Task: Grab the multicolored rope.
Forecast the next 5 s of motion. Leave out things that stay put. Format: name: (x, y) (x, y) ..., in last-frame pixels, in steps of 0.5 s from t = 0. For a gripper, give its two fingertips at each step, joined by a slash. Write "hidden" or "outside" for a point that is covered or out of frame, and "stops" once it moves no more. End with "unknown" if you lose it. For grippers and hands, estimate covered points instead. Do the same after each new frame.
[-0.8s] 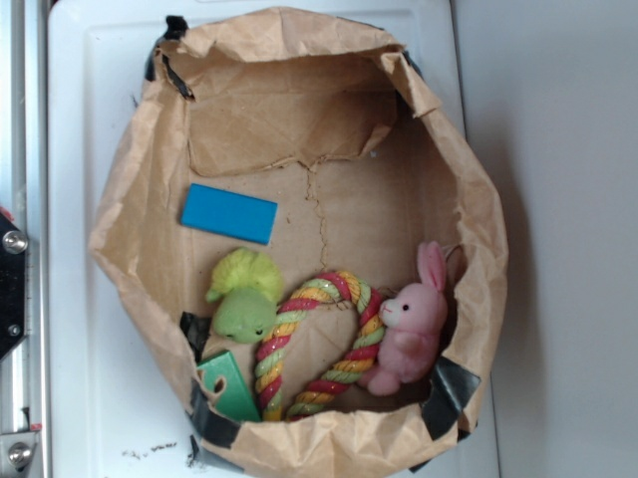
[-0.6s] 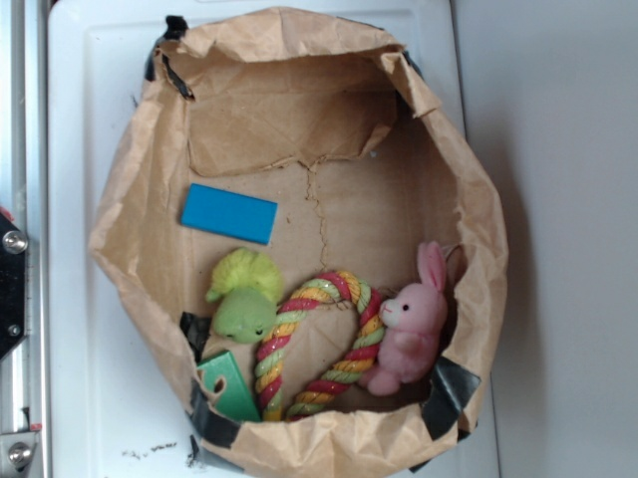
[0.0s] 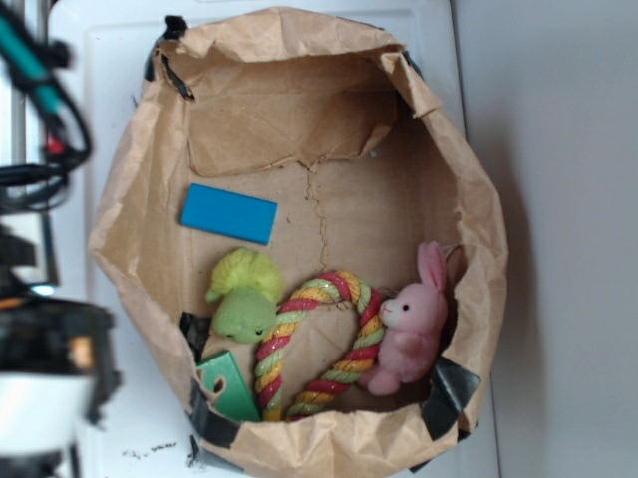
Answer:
green plush turtle: (245, 296) (245, 296) (245, 296) (245, 296) (245, 296) (245, 296) (245, 296) (245, 296) (245, 296) (245, 296) (223, 282)
robot gripper: outside (112, 314)/(112, 393) (299, 214)/(299, 294) (336, 231)/(336, 306) (357, 241)/(357, 315) (349, 225)/(353, 298) (296, 236)/(299, 309) (241, 255)/(243, 328) (237, 258)/(239, 325) (237, 265)/(239, 318) (270, 255)/(272, 315)

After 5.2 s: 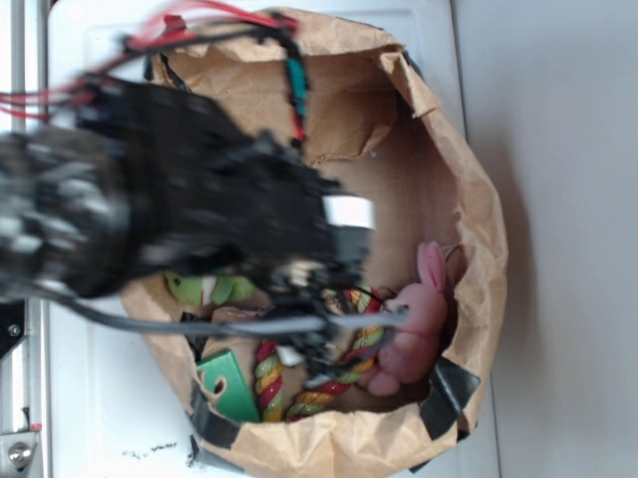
multicolored rope: (319, 344) (319, 344) (317, 344) (317, 344) (319, 344) (320, 343) (326, 340) (333, 341) (334, 345) (331, 333) (315, 284)
green plush turtle: (211, 275) (210, 264) (210, 264) hidden hidden hidden hidden (210, 261) stops
pink plush bunny: (410, 326) (410, 326) (410, 326) (410, 326) (410, 326) (413, 324) (428, 315) (430, 316) (430, 318) stops
robot gripper: (287, 249)/(289, 314) (309, 246)/(314, 315) (285, 254)/(289, 324) (287, 260)/(289, 329) (327, 261)/(327, 331) (331, 260)/(328, 328) (339, 264)/(324, 324) (348, 272)/(334, 318) (346, 279)/(336, 314) (338, 266)/(335, 297) (331, 209)/(335, 241)

